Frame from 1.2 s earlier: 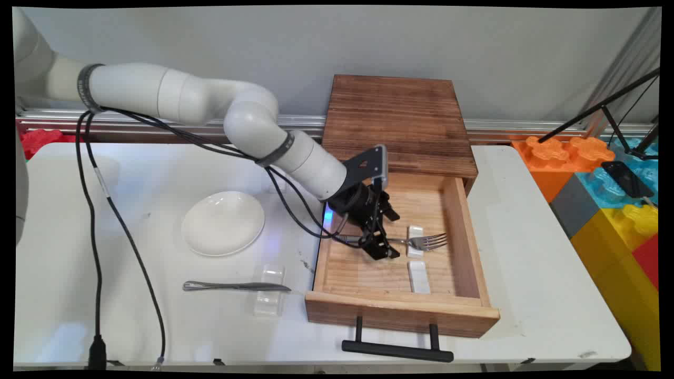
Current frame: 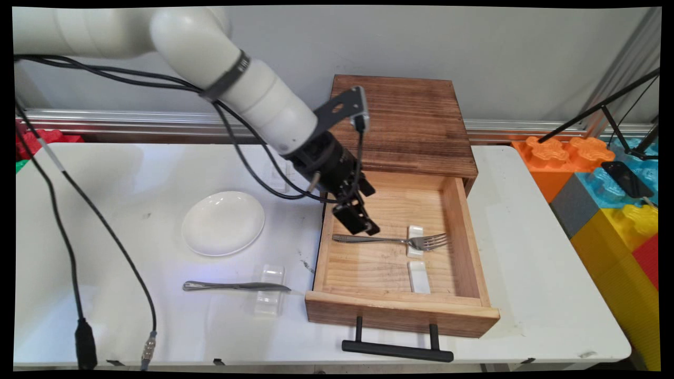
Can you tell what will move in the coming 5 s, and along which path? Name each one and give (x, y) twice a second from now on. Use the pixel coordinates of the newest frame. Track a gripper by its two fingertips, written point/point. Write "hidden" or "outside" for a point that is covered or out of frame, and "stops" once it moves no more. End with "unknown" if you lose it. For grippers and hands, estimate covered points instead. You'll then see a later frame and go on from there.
black robot gripper: (376, 231)/(372, 192) (330, 237)/(330, 196) (287, 251)/(291, 209) (258, 268)/(266, 225) (246, 283)/(254, 240) (241, 295)/(250, 252) (236, 303)/(246, 260) (235, 305)/(245, 262) (235, 305)/(246, 262) (235, 298)/(242, 270) (236, 289)/(239, 281)

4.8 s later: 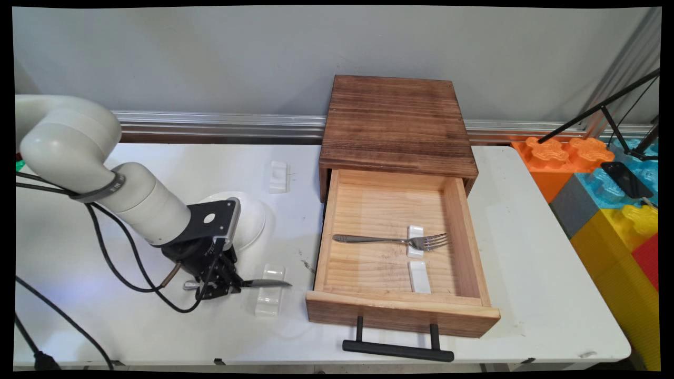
silver table knife: (237, 284) (235, 282) (231, 272) (229, 249) (245, 227) (282, 222) (331, 226) (371, 227) (397, 236) (405, 249) (406, 260)
black robot gripper: (237, 290)/(240, 281) (235, 288)/(238, 279) (231, 277)/(234, 268) (228, 254)/(231, 246) (243, 233)/(246, 224) (279, 229)/(281, 219) (327, 233)/(329, 224) (368, 234)/(369, 224) (394, 243)/(395, 233) (403, 256)/(403, 246) (403, 267)/(403, 257)

